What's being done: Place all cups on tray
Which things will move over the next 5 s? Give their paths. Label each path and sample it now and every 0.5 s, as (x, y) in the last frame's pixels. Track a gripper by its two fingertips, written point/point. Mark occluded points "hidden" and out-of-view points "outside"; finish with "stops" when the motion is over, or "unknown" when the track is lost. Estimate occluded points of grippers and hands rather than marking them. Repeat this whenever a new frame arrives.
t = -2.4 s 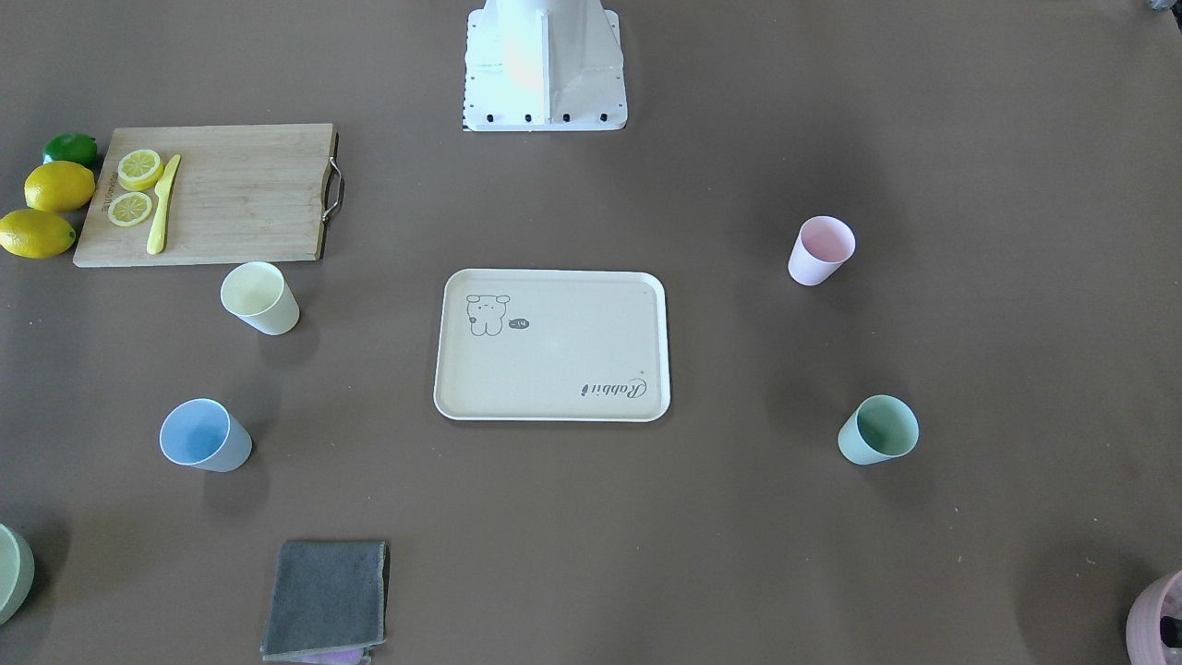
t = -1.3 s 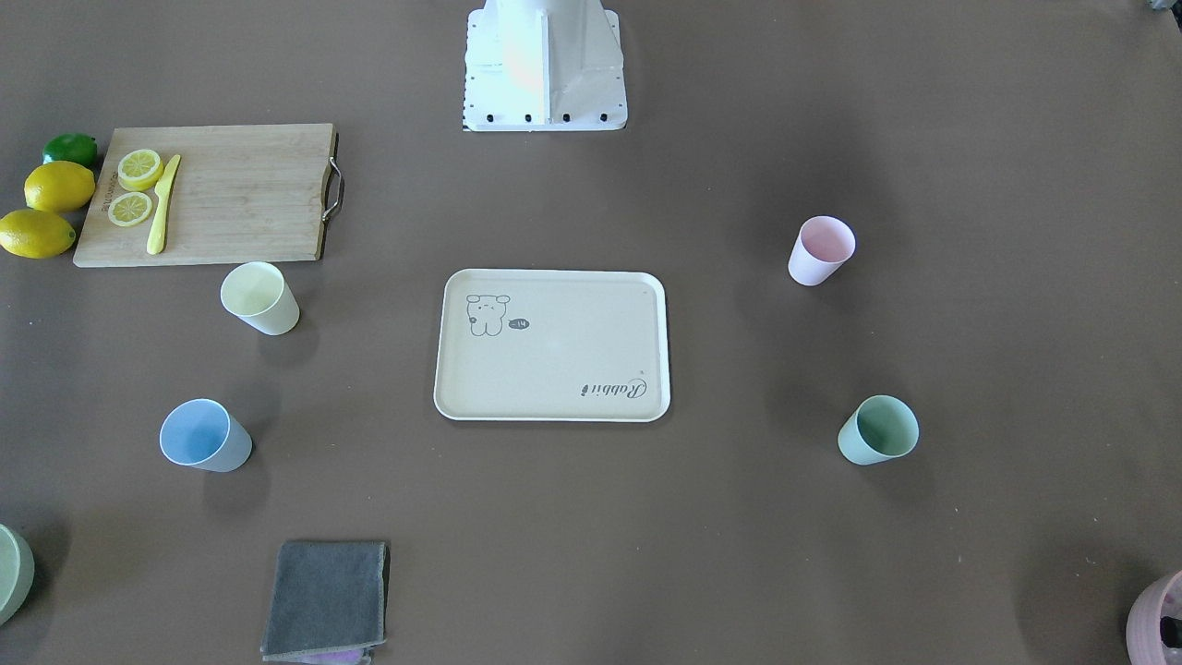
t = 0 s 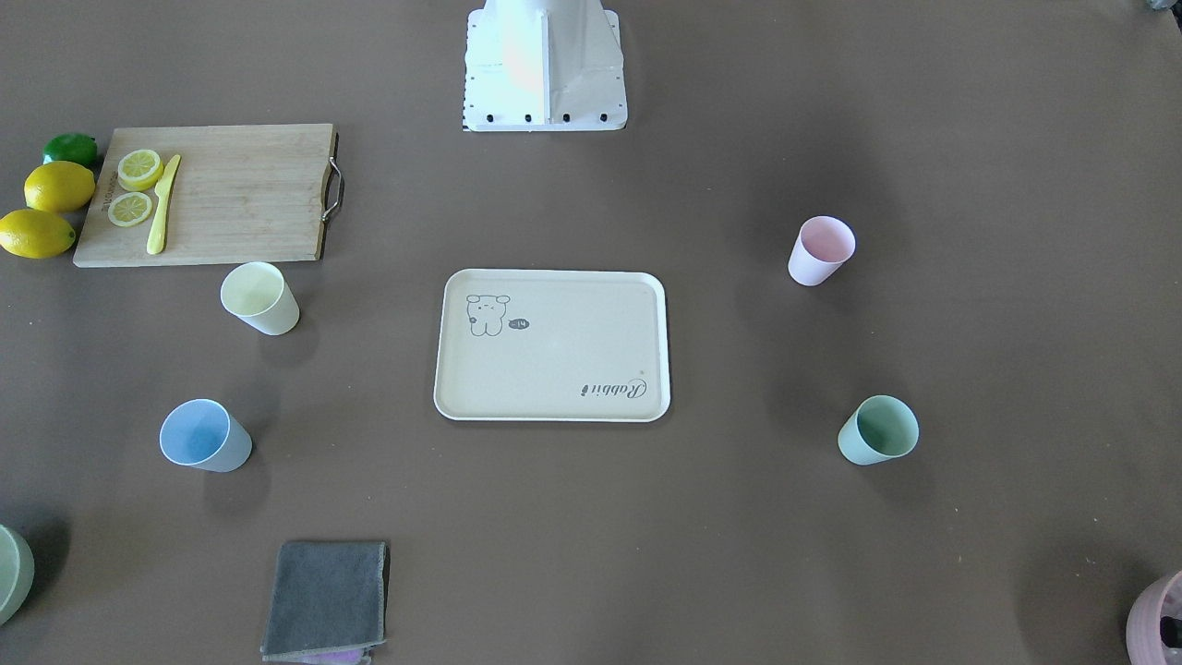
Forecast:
pale yellow cup: (260, 297) (260, 297) (260, 297) (260, 297) (268, 297) (292, 295) (360, 285) (441, 275) (460, 282) (479, 289) (482, 298)
robot's left gripper: outside outside outside outside outside outside/(1152, 227) (1070, 238)/(1013, 243) (961, 229)/(905, 233) (891, 233)/(837, 236) (870, 246)/(823, 249) (835, 250)/(830, 250)
robot's right gripper: outside (142, 300)/(75, 316) (224, 295)/(164, 312) (249, 292)/(197, 307) (253, 302)/(226, 309) (256, 304)/(253, 305) (340, 286)/(338, 286) (425, 278)/(422, 278) (447, 283)/(445, 284) (456, 291)/(454, 291) (457, 297)/(455, 297)

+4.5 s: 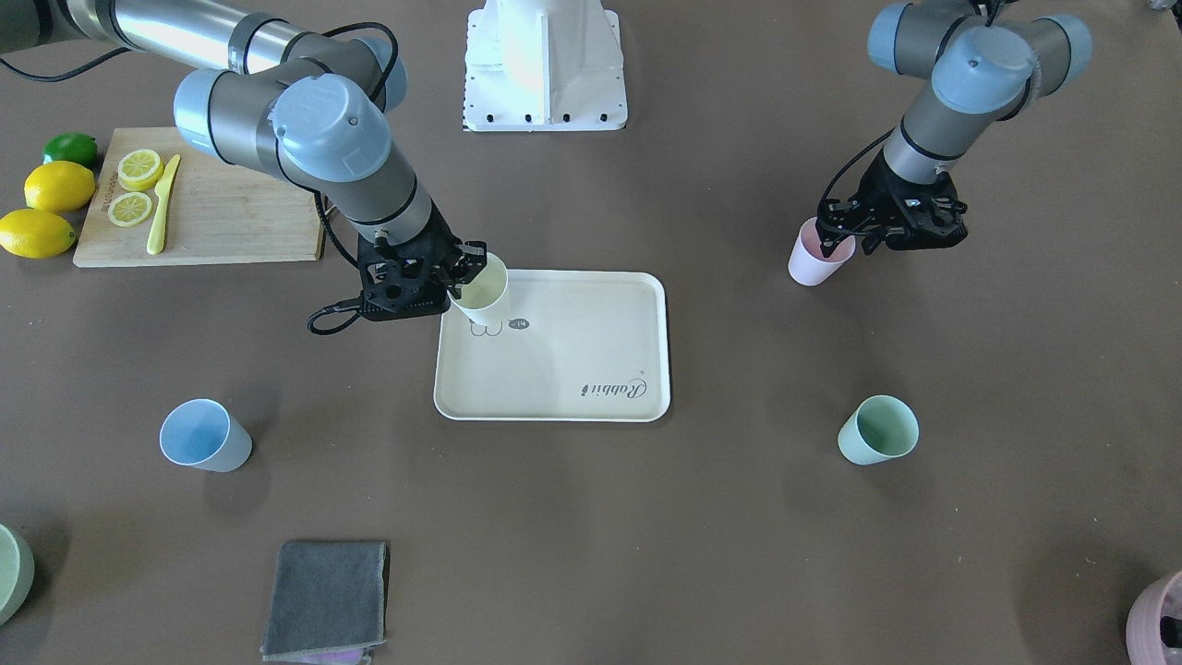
pink cup: (820, 249) (804, 253) (741, 260) (691, 272) (649, 285) (623, 291) (617, 290) stops
blue cup: (205, 436) (205, 436) (205, 436) (205, 436) (205, 436) (205, 436) (205, 436) (205, 436) (242, 423) (284, 410) (334, 393)
robot's left gripper: (867, 247)/(824, 249) (832, 250)/(829, 250) (766, 257)/(765, 256) (707, 275)/(705, 275) (660, 288)/(658, 288) (641, 284)/(640, 284) (639, 283)/(630, 283) (661, 281)/(607, 284) (746, 300)/(678, 302) (885, 317)/(810, 315) (968, 345)/(892, 340)
robot's right gripper: (457, 291)/(454, 292) (457, 298)/(454, 298) (457, 302)/(455, 302) (462, 298)/(458, 298) (454, 303)/(401, 310) (342, 343)/(267, 355) (238, 393)/(158, 406) (196, 419)/(117, 430) (187, 428)/(136, 434) (201, 431)/(198, 431) (341, 385)/(339, 385)

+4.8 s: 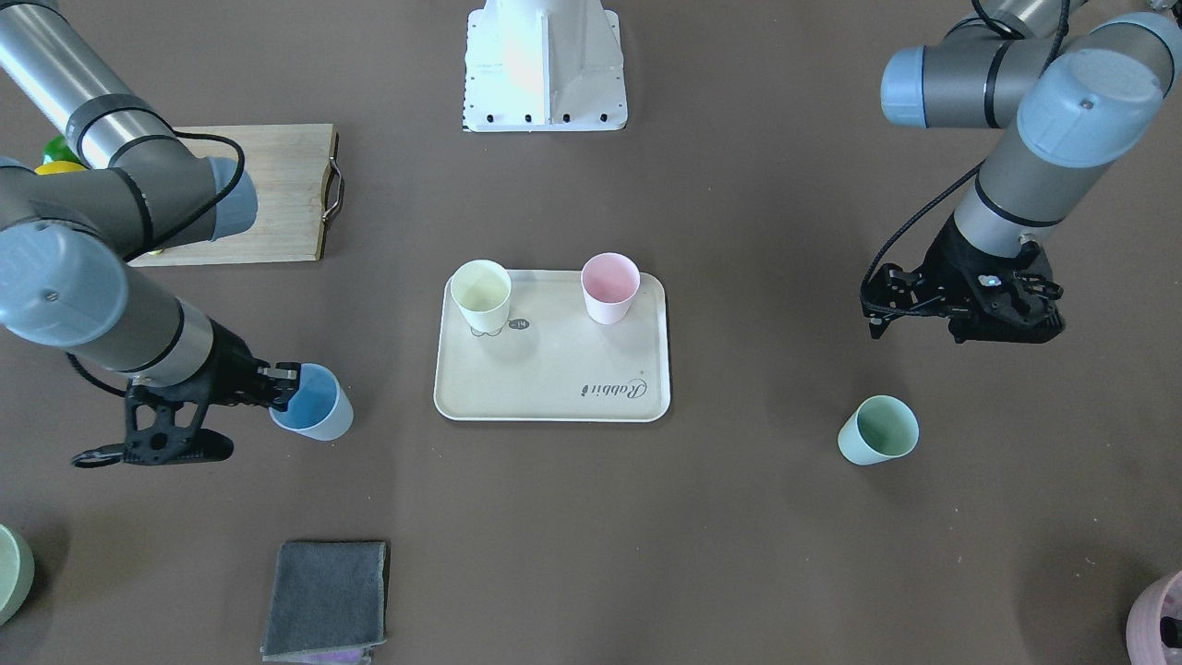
blue cup: (310, 401) (377, 377) (444, 354) (501, 334) stops
green cup: (879, 430) (879, 430) (879, 430) (875, 430) (848, 427) (821, 424) (733, 406) (647, 378) (599, 358) (603, 353) (606, 347)
robot's left gripper: (951, 335)/(874, 330) (990, 368)/(914, 363) (999, 401)/(924, 397) (989, 426)/(914, 423) (960, 430)/(893, 428) (896, 422)/(868, 422) (770, 397)/(769, 397) (650, 361)/(649, 361) (628, 340)/(628, 340) (644, 329)/(615, 334) (724, 327)/(654, 333)
robot's right gripper: (282, 404)/(279, 404) (432, 347)/(430, 347) (478, 326)/(476, 326) (484, 327)/(468, 327) (497, 316)/(435, 318) (425, 336)/(350, 339) (370, 350)/(295, 354) (348, 354)/(273, 358) (342, 354)/(267, 357) (342, 353)/(267, 356) (294, 369)/(216, 374)

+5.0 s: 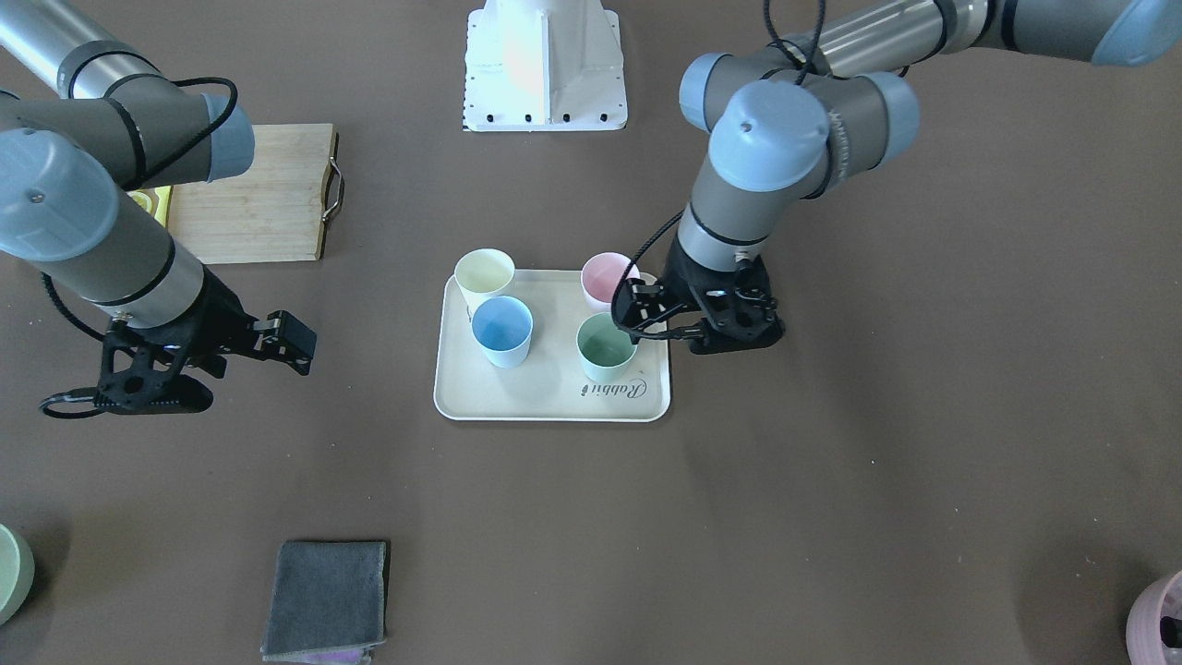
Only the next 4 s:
robot's left gripper: (711, 328)/(642, 335) (982, 317)/(902, 311) outside/(1173, 249) outside stops
robot's right gripper: (303, 367)/(225, 371) (138, 383)/(53, 396) outside outside outside outside stops

